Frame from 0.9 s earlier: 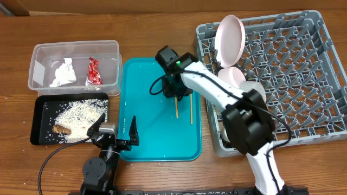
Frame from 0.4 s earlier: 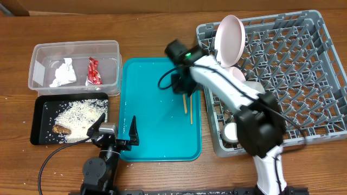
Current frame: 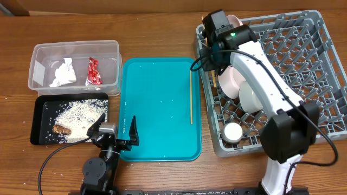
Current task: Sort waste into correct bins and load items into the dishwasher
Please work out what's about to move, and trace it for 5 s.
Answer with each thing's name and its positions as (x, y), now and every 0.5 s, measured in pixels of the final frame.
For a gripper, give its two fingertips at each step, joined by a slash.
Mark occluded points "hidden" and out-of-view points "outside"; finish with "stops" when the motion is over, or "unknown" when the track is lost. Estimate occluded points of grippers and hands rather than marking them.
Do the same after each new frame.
wooden chopstick: (210, 56) (210, 75) stops
wooden chopstick: (191, 97) (191, 97) (191, 97) (199, 84) (208, 71) (210, 76) stops
robot's right gripper: (211, 64)/(211, 64) (177, 84)/(185, 82) (187, 94)/(196, 92) (184, 97)/(185, 97) (212, 59)/(212, 59) (204, 56)/(231, 51) (219, 95)/(253, 83) (283, 80)/(327, 79) (250, 99)/(280, 97) (245, 111)/(271, 109) (244, 111)/(270, 108)

